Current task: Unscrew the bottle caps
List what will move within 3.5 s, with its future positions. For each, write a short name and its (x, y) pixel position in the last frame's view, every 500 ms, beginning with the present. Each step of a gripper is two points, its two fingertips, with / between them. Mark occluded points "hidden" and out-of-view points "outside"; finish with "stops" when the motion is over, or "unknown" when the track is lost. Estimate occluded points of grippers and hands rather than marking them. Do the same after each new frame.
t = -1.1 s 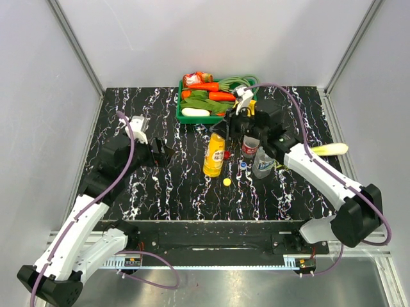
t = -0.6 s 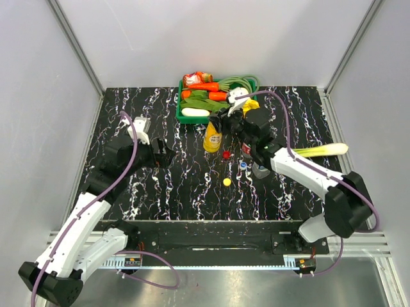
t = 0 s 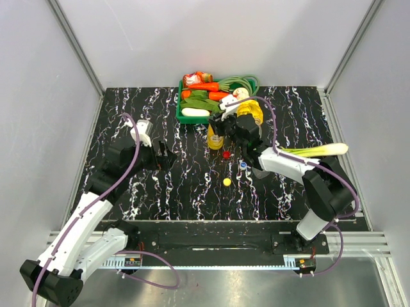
robot's left gripper: (156, 152)/(176, 155) (158, 154)/(178, 158) (160, 155)/(180, 158) (165, 155)/(183, 157) (157, 150)/(173, 148) (147, 137)/(160, 134) (138, 127)/(153, 126) (137, 129)/(153, 127)
robot's right gripper: (210, 118)/(215, 114) (205, 121)/(223, 111) (203, 109)/(222, 99) (196, 123)/(212, 113) (200, 138)/(215, 130) (207, 138)/(222, 129) (229, 130)/(248, 121) (258, 116)/(279, 116)

